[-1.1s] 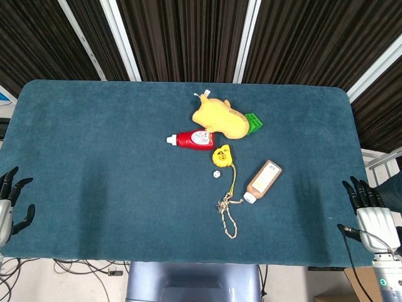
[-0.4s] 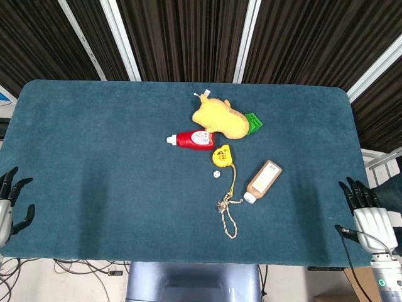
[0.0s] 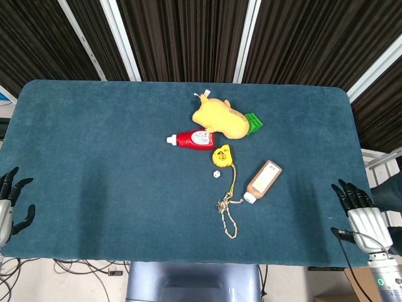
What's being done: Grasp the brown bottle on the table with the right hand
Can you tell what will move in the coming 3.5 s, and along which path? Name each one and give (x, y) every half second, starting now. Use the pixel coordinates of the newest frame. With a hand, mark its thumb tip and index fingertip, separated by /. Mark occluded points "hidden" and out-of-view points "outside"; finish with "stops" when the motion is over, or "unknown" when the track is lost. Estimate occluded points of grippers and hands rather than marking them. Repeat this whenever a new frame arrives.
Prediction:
brown bottle with white cap: (263, 181) (263, 181) (263, 181) (263, 181) (259, 182) (257, 181) (256, 171) (278, 140)
right robot hand: (331, 228)/(332, 185) (300, 207)/(286, 168) (273, 203)/(253, 170) (265, 200)/(249, 173) (260, 200)/(247, 178) (261, 197)/(246, 176) (257, 184)/(244, 163) (276, 155)/(268, 126)

